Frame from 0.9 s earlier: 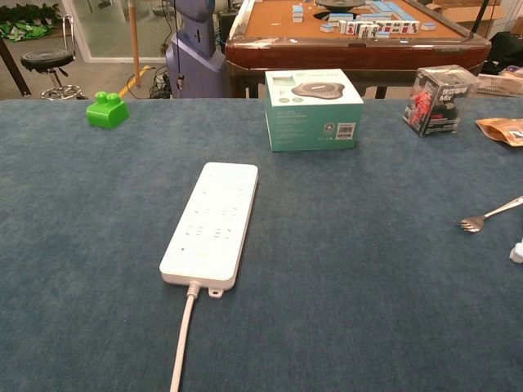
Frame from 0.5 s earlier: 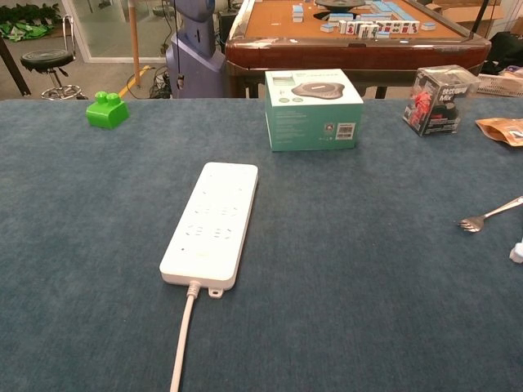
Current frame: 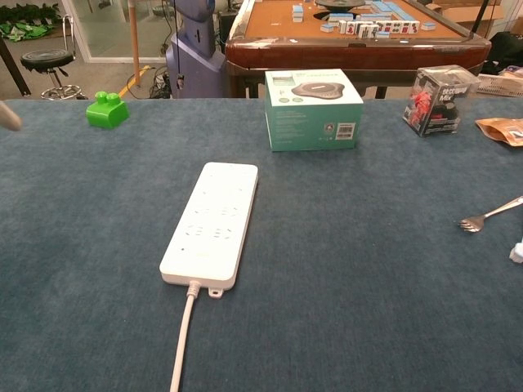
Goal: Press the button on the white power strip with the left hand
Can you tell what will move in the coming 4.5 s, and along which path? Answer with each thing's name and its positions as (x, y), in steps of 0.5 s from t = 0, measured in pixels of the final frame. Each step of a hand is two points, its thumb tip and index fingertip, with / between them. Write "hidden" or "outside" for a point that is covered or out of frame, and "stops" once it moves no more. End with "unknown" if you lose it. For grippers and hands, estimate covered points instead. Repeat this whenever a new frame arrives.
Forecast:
five-fingered robot hand: (0, 167)/(19, 127) (116, 188)/(159, 167) (169, 229)/(217, 202) (192, 245)/(239, 226) (178, 256)/(221, 240) (170, 262)/(210, 248) (165, 265)/(206, 251) (164, 266)/(205, 253) (160, 247)/(200, 233) (58, 167)/(103, 146)

